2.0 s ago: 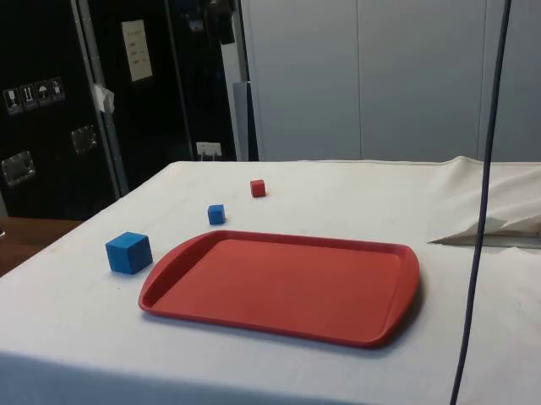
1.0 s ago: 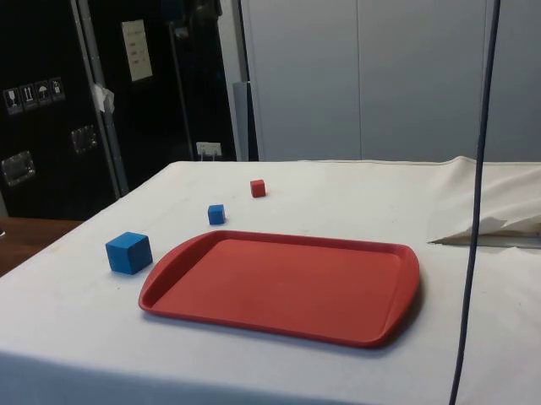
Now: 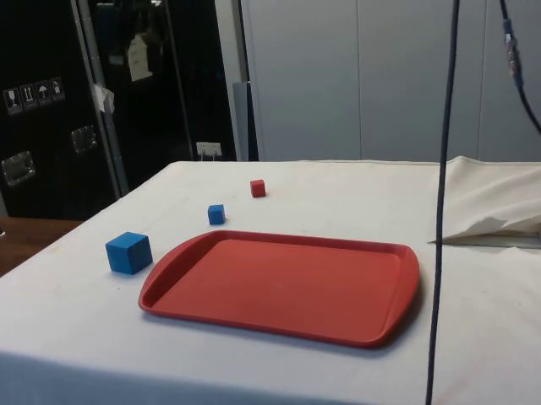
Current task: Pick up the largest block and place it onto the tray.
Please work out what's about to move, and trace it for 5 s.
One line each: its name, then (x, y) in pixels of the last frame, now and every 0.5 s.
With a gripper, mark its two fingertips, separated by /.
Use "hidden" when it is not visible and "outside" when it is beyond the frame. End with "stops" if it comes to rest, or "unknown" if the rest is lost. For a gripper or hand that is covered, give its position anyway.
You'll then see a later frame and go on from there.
large blue block: (129, 253) (129, 253) (129, 253) (129, 253) (129, 253) (129, 253) (129, 253) (127, 249) (124, 245) (116, 225) (111, 201)
black robot gripper: (123, 82)/(156, 70) (98, 106)/(134, 95) (83, 145)/(121, 130) (87, 184)/(125, 164) (98, 208)/(134, 186) (104, 228)/(138, 204) (107, 248)/(142, 222) (109, 251)/(139, 226) (111, 250)/(134, 227) (104, 231)/(125, 210) (99, 206)/(121, 186)

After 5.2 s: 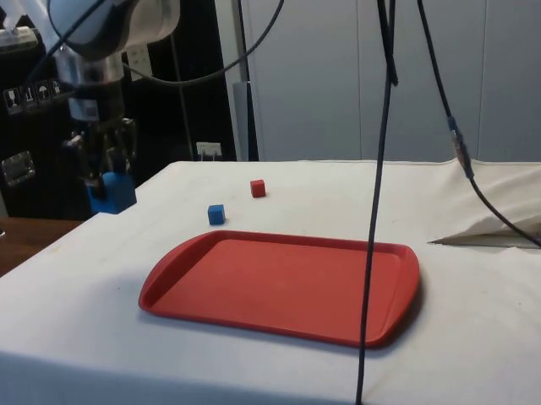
large blue block: (112, 192) (118, 176) (123, 177) (135, 179) (147, 181) (162, 184) (181, 186) (201, 191) (225, 200) (244, 213) (255, 238)
black robot gripper: (100, 197)/(121, 178) (107, 181)/(128, 162) (112, 183)/(133, 163) (124, 185)/(144, 165) (136, 187)/(155, 166) (152, 189)/(170, 168) (171, 191)/(188, 170) (191, 196)/(208, 175) (215, 206)/(231, 183) (235, 220)/(249, 196) (248, 245)/(260, 220)

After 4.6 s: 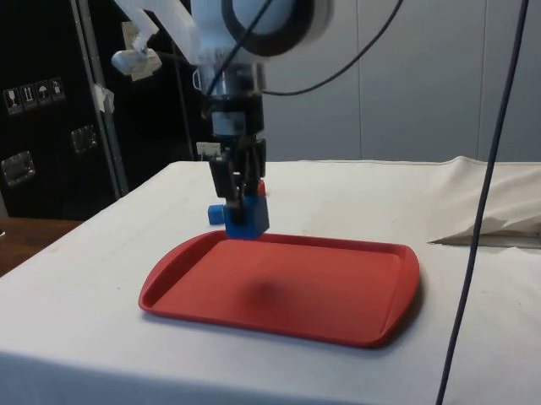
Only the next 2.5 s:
large blue block: (247, 217) (257, 243) (257, 255) stops
black robot gripper: (238, 224)/(252, 199) (250, 251)/(262, 225) (250, 262)/(262, 236) (241, 247)/(257, 223) (231, 232)/(252, 209) (226, 224)/(249, 201)

